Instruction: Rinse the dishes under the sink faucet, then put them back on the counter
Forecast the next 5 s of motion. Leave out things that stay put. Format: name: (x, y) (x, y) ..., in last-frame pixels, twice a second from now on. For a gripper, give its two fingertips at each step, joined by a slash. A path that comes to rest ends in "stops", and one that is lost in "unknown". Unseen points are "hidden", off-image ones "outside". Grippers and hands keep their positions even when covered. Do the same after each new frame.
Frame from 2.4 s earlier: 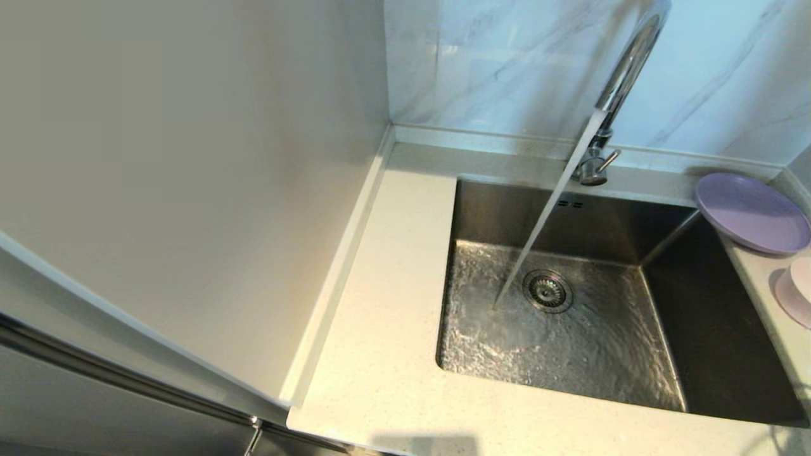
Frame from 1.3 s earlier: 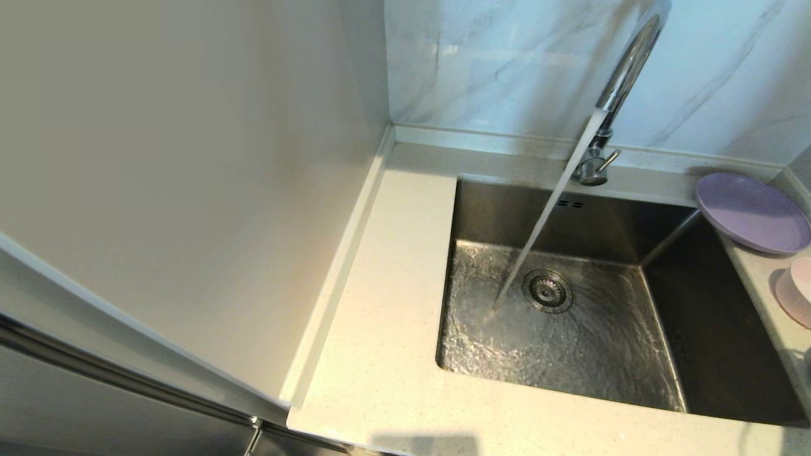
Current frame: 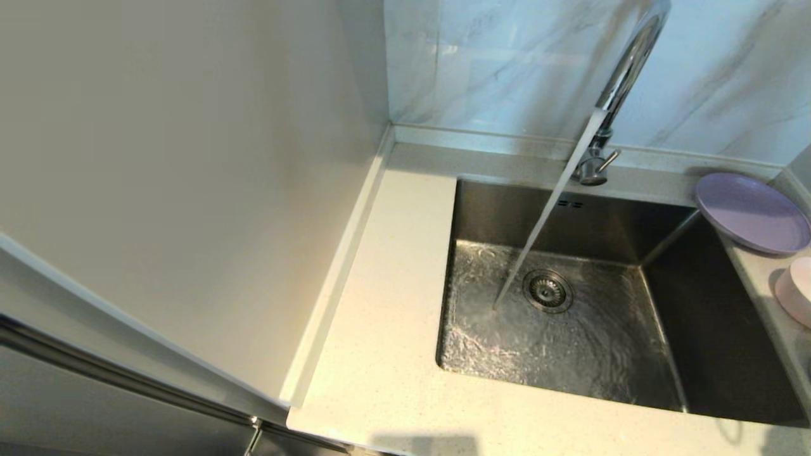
robot's right gripper: outside (694, 235)/(764, 242) (679, 238)/(757, 240) (687, 233)/(730, 235) (685, 245)/(686, 245) (652, 218)/(653, 218) (640, 204)/(640, 205) (618, 203)/(619, 203) (599, 188)/(600, 188) (596, 174)/(596, 174) (595, 159)/(595, 159)

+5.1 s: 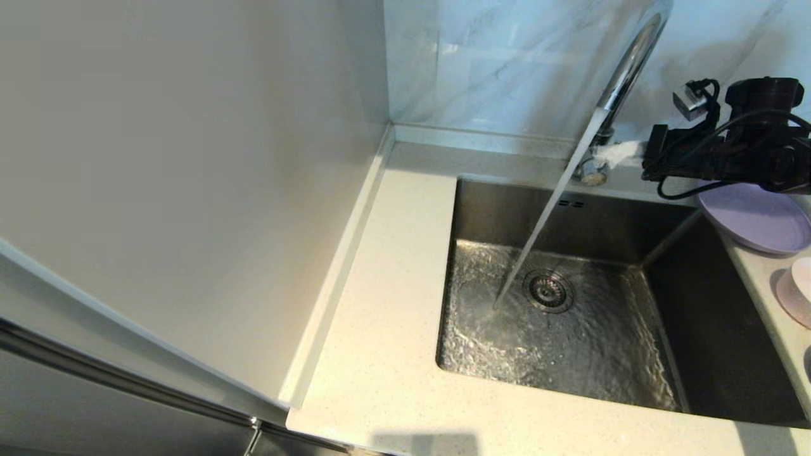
robot's right gripper: (595, 156)/(595, 156) (597, 139)/(598, 139) (600, 131)/(600, 131) (618, 119)/(619, 120) (668, 137)/(669, 137) (770, 195)/(772, 195) outside outside outside stops

